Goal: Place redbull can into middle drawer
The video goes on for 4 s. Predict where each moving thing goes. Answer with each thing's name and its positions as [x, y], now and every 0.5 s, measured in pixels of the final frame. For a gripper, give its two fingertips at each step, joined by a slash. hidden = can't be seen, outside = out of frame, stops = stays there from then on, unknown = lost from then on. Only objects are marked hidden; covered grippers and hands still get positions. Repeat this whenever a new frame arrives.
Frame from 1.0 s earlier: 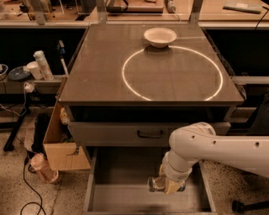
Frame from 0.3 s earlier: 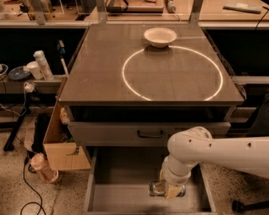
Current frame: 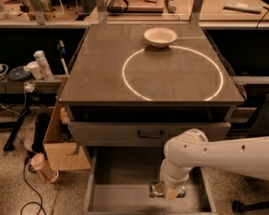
silver Red Bull can: [167, 190] [167, 191] [166, 192] [166, 194] [165, 197] [165, 197] [165, 196] [162, 197] [153, 207]
robot gripper: [169, 199]/[166, 185] [168, 200]/[166, 186] [168, 201]/[166, 187] [167, 203]/[166, 189] [166, 205]/[165, 191] [166, 205]/[165, 191] [166, 205]/[165, 190] [167, 206]/[165, 185] [170, 213]/[164, 176]

